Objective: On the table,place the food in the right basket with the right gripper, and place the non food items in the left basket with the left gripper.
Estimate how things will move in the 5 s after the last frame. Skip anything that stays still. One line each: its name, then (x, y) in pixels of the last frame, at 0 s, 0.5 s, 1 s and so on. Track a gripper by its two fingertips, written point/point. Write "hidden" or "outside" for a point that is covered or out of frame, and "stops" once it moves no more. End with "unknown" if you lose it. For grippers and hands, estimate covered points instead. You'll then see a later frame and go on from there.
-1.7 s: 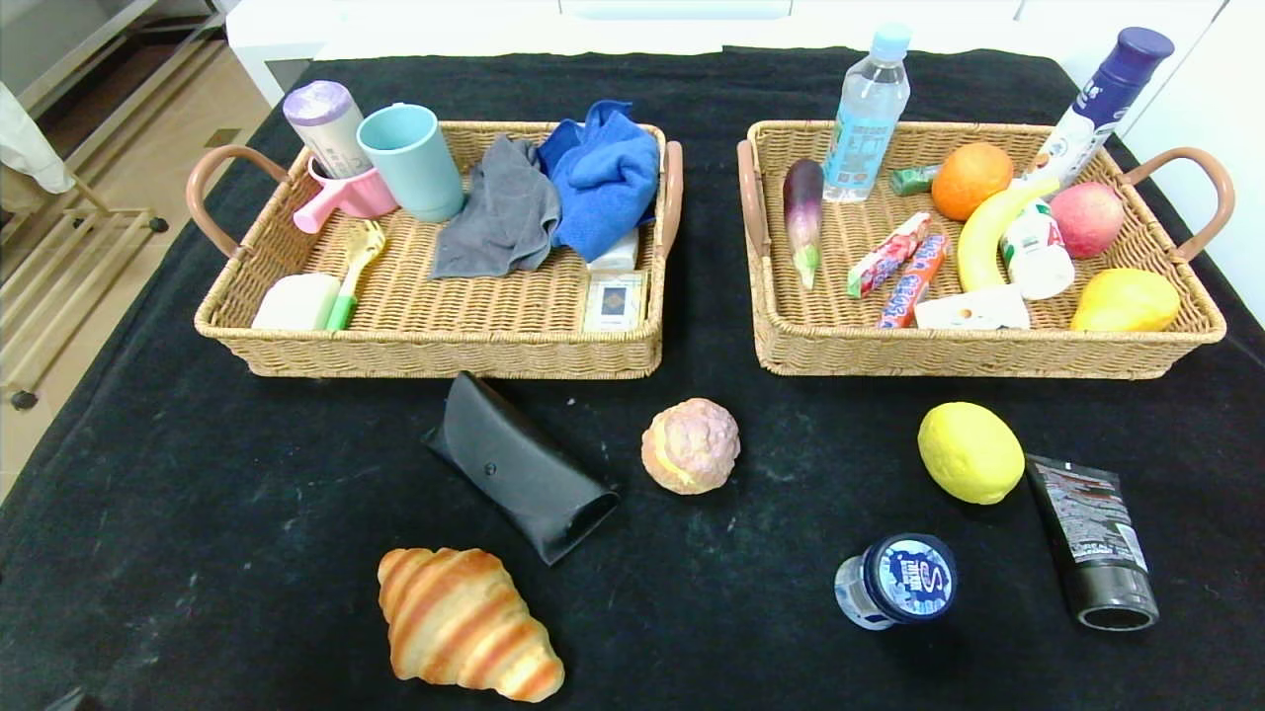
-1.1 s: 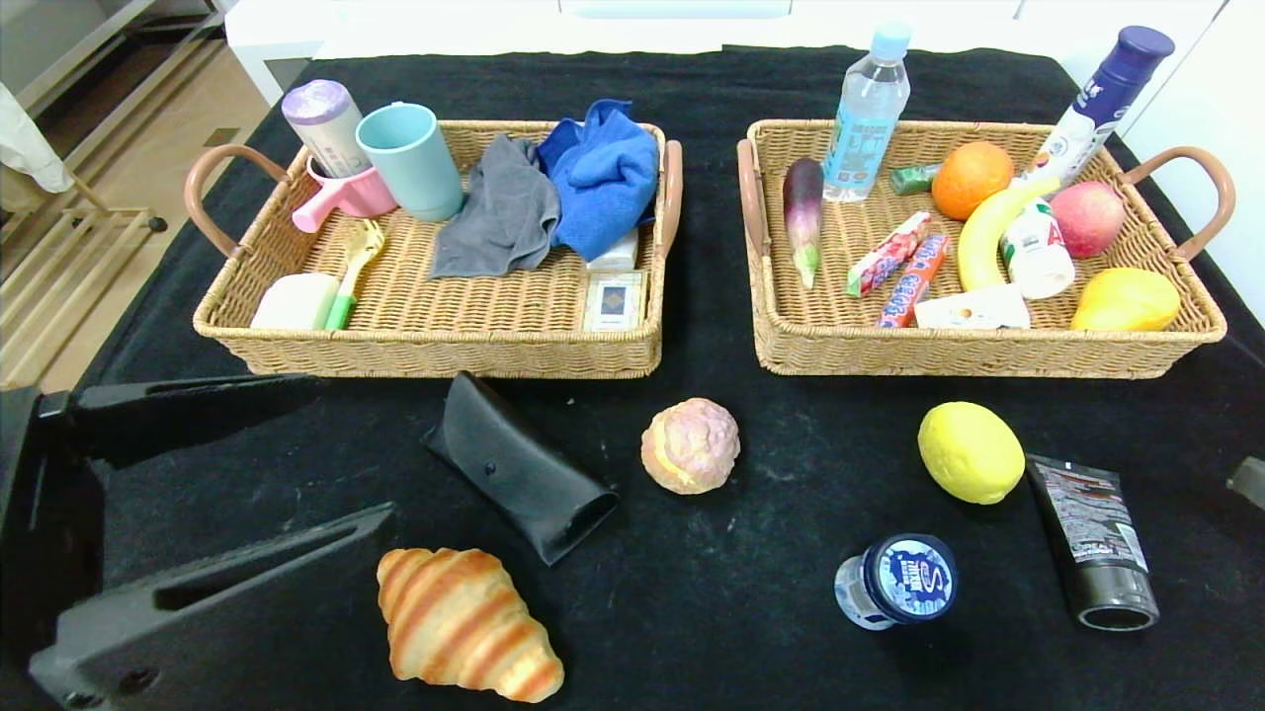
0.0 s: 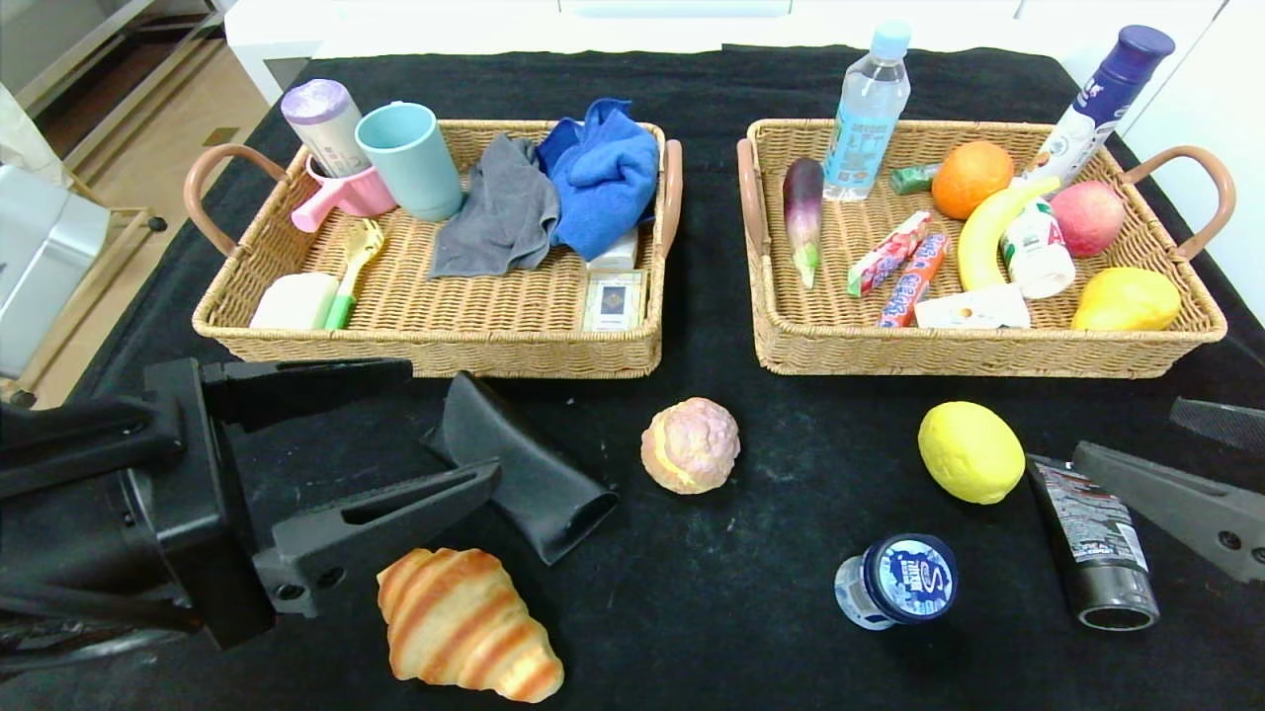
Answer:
robot's left gripper: (405, 371)/(483, 474) (393, 372)/(475, 470) (386, 371)/(467, 474) (385, 375)/(466, 479) (384, 374)/(465, 480) (382, 375)/(463, 481) (383, 376)/(463, 484) (379, 376)/(459, 485) (373, 374)/(453, 484) stops
robot's right gripper: (1087, 454)/(1180, 411) (1066, 449)/(1169, 402) (1059, 433)/(1170, 414) (1024, 432)/(1143, 432) (979, 419)/(1100, 416) (949, 446)/(1067, 439) (928, 450)/(1042, 444) (915, 454)/(1026, 448) (908, 461)/(1018, 455) (926, 462)/(998, 458) (929, 464)/(994, 460)

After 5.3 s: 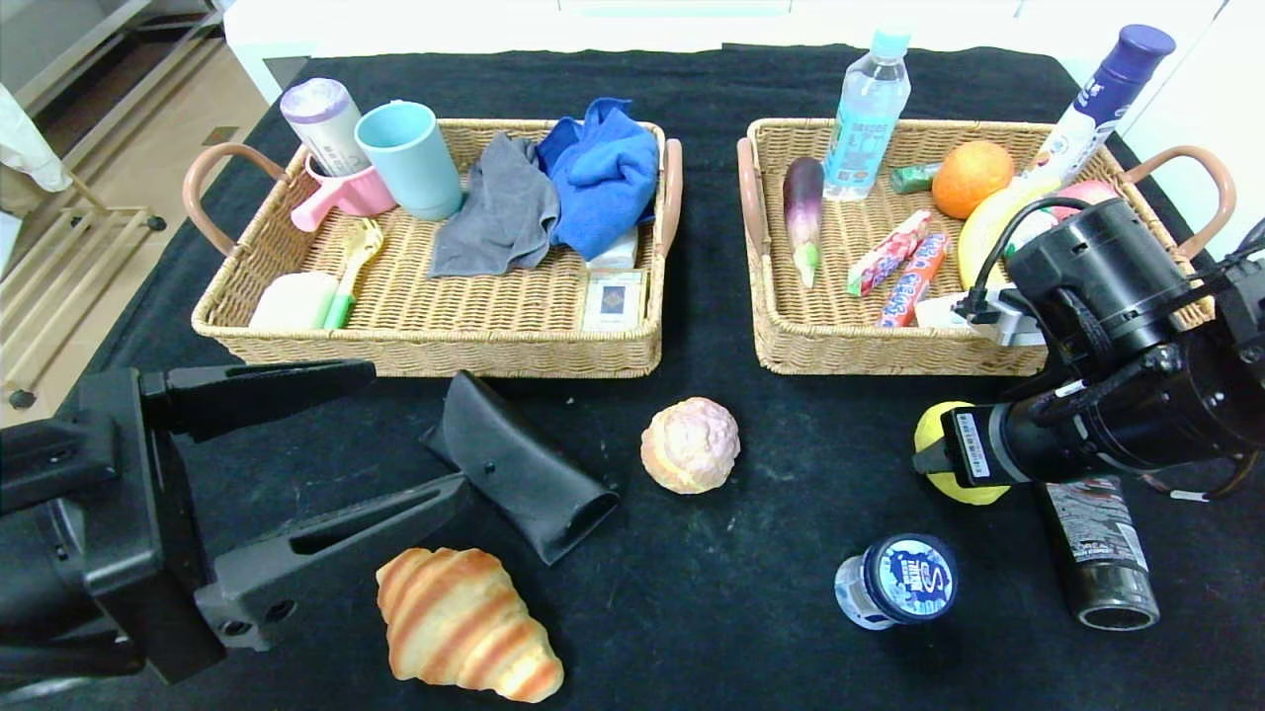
yellow lemon: (965, 452) (1002, 447) (1050, 389) (1038, 288) (963, 252) (918, 243) (834, 285) (824, 286) stops
robot's left gripper: (368, 374)/(448, 489) (367, 376)/(447, 495) (367, 375)/(447, 493) (366, 372)/(446, 490) (362, 367)/(443, 484) (360, 365)/(441, 484) (363, 368)/(444, 486) (366, 370)/(447, 487) (370, 373)/(450, 489) (385, 384)/(465, 497) (389, 389)/(469, 502)
robot's right gripper: (930, 464)/(994, 460) (960, 457)/(1028, 453) (1013, 399)/(1086, 396) (993, 298)/(1065, 296) (915, 262)/(980, 262) (870, 248)/(929, 250) (852, 246)/(933, 249) (878, 264)/(978, 264) (895, 358)/(1015, 356) (876, 479)/(1005, 469) (846, 577)/(976, 551)

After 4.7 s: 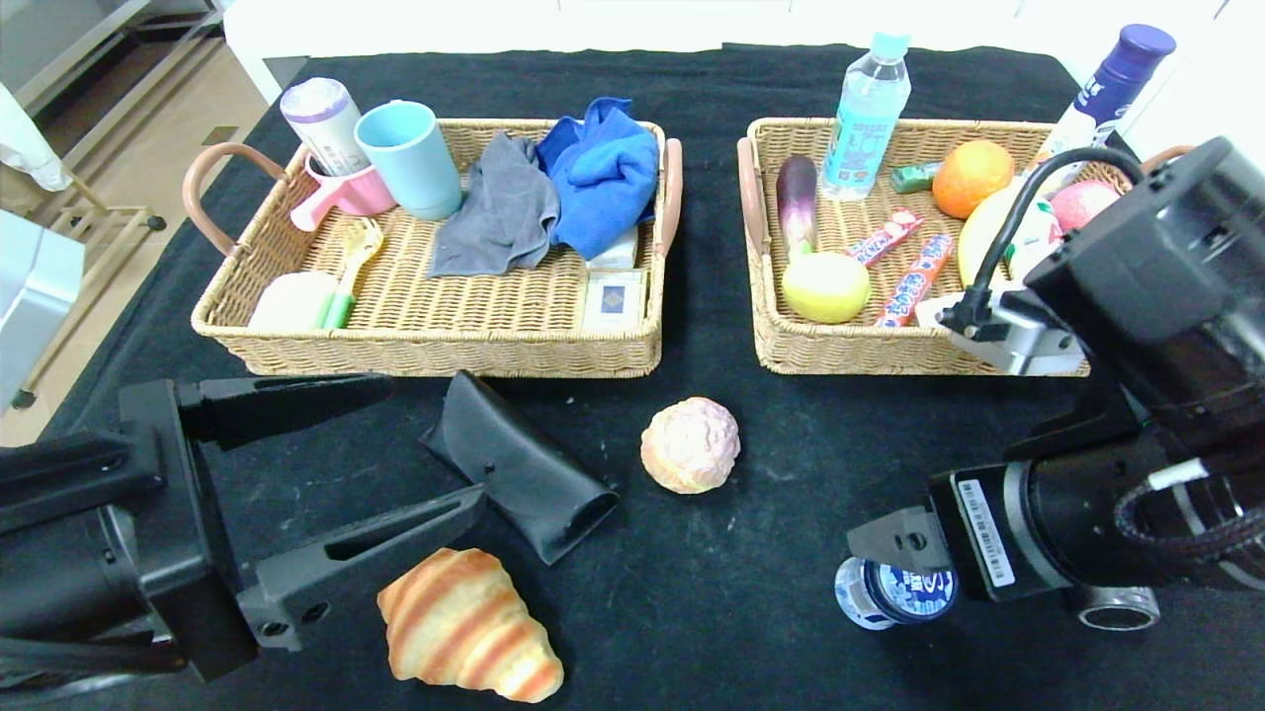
gum jar with blue lid: (895, 583) hidden hidden hidden hidden hidden (906, 565) (929, 496) (948, 354) (947, 265) (930, 224)
robot's right gripper: (862, 540)/(992, 519) (839, 588)/(968, 559) (827, 599)/(954, 568) (819, 602)/(945, 571) (846, 594)/(917, 578) (849, 594)/(916, 578) (862, 583)/(931, 567) (892, 506)/(962, 489) (915, 352)/(987, 346) (918, 253)/(986, 252) (902, 216)/(963, 219)

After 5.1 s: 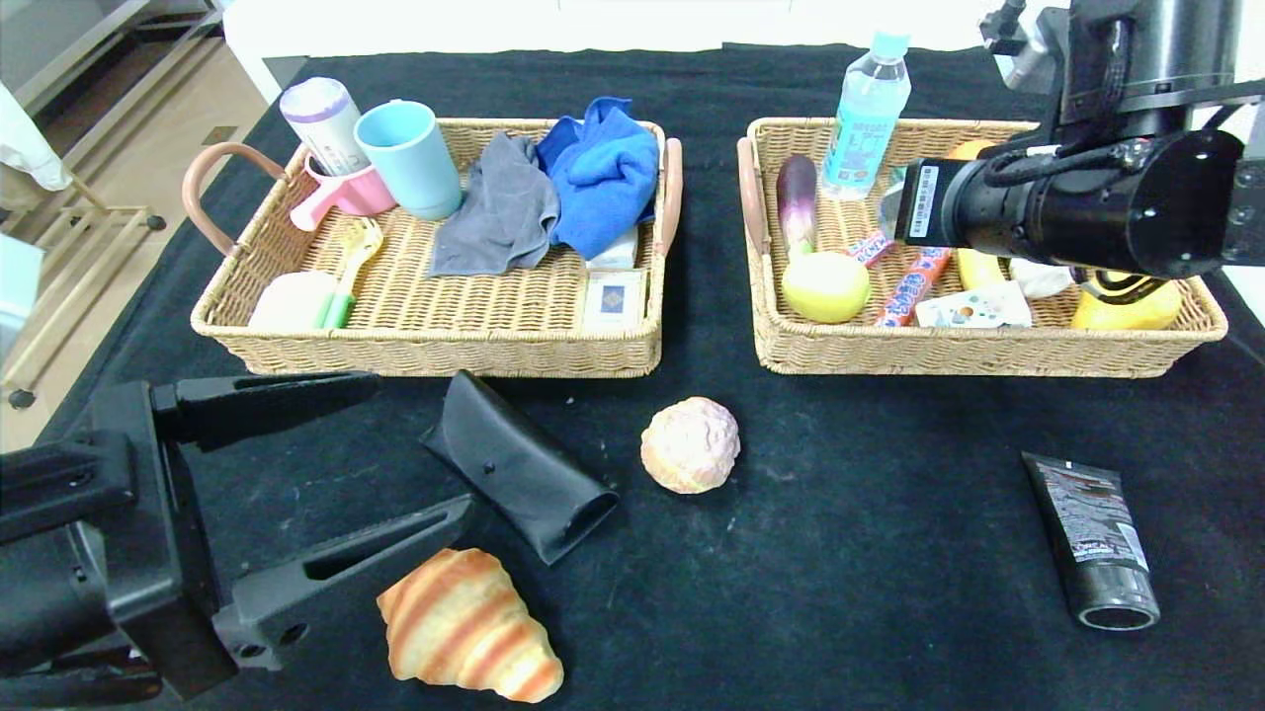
gum jar with blue lid: (923, 211) (914, 213) (901, 253) (892, 260) stops
robot's left gripper: (374, 386)/(455, 510) (375, 387)/(455, 511) (375, 386)/(455, 511) (375, 386)/(455, 510) (375, 384)/(455, 509) (377, 387)/(458, 511) (368, 378)/(449, 503) (330, 357)/(412, 490) (300, 341)/(381, 483) stops
robot's right gripper: (894, 205)/(954, 209) (883, 198)/(939, 204) (880, 204)/(941, 211) (871, 202)/(959, 212) (880, 210)/(985, 218) (854, 275)/(973, 271) (759, 356)/(885, 341) (684, 404)/(806, 386) (652, 424)/(770, 405) (634, 443)/(750, 421) (632, 454)/(745, 430)

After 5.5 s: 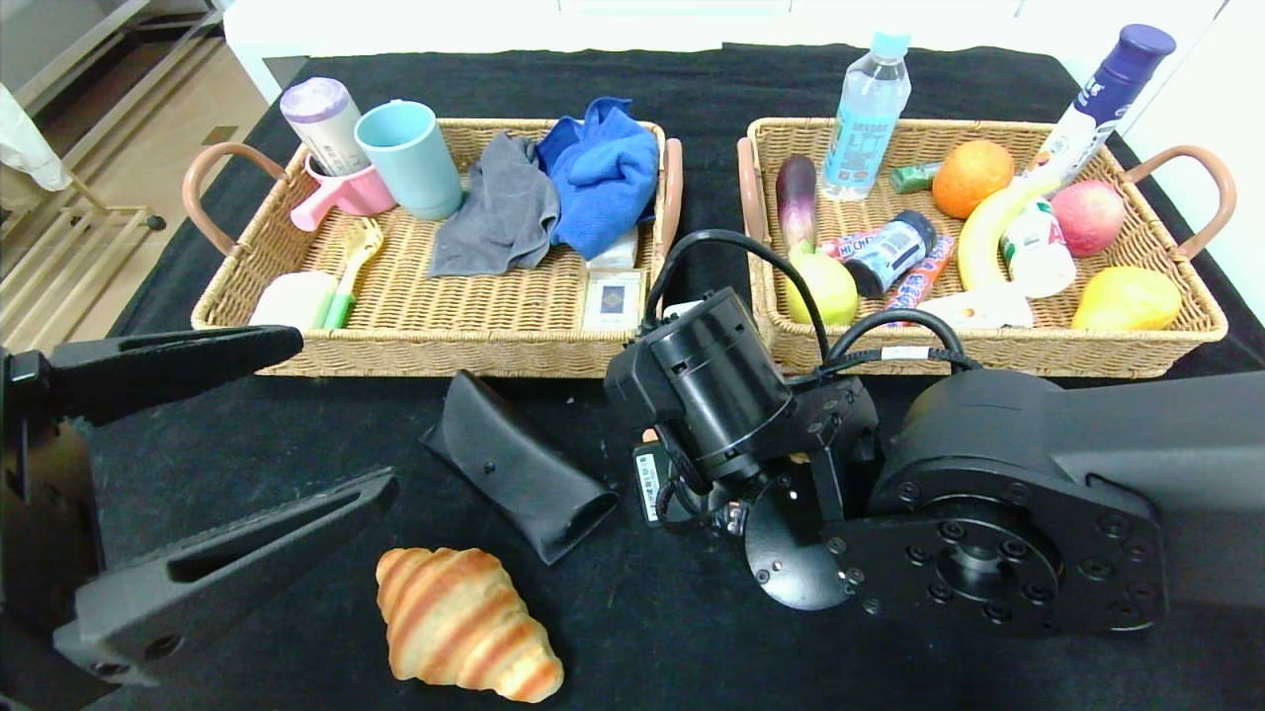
round pinkish puff pastry: (690, 444) (690, 444) (692, 441) (730, 411) (808, 385) (877, 330) (923, 282) (958, 239) (983, 220) (989, 224) (978, 249)
robot's left gripper: (296, 343)/(377, 487) (299, 346)/(379, 490) (299, 344)/(380, 488) (307, 348)/(388, 490) (313, 352)/(394, 492) (320, 357)/(402, 495) stops
robot's right gripper: (658, 452)/(725, 438) (667, 451)/(719, 440) (670, 446)/(722, 435) (697, 418)/(753, 408) (777, 392)/(836, 384) (854, 339)/(912, 332) (893, 260)/(950, 257) (935, 223)/(990, 224) (968, 216)/(1021, 218) (959, 219)/(1030, 223) (945, 218)/(1043, 223)

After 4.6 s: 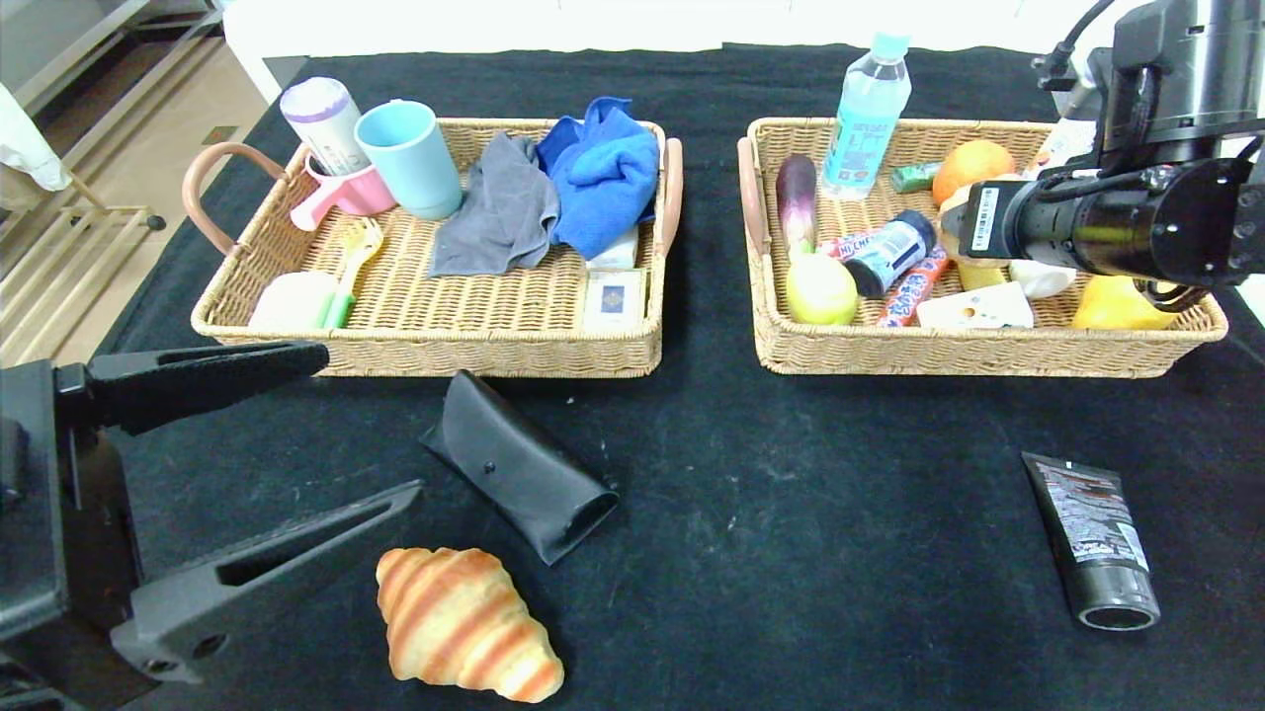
round pinkish puff pastry: (988, 225) (977, 253) stops
robot's left gripper: (322, 358)/(404, 498) (325, 362)/(407, 502) (327, 363)/(409, 503) (330, 369)/(411, 510) (330, 369)/(412, 511) (331, 371)/(412, 513) (332, 373)/(413, 517) stops
robot's right gripper: (955, 219)/(1034, 223) (944, 218)/(1045, 223) (957, 211)/(1070, 216) (1016, 288)/(1148, 287) (1051, 368)/(1188, 387) (1054, 457)/(1189, 475) (1058, 512)/(1193, 527) (1058, 534)/(1191, 553) (1039, 536)/(1167, 558) (1046, 548)/(1153, 566) (1068, 555)/(1127, 565)

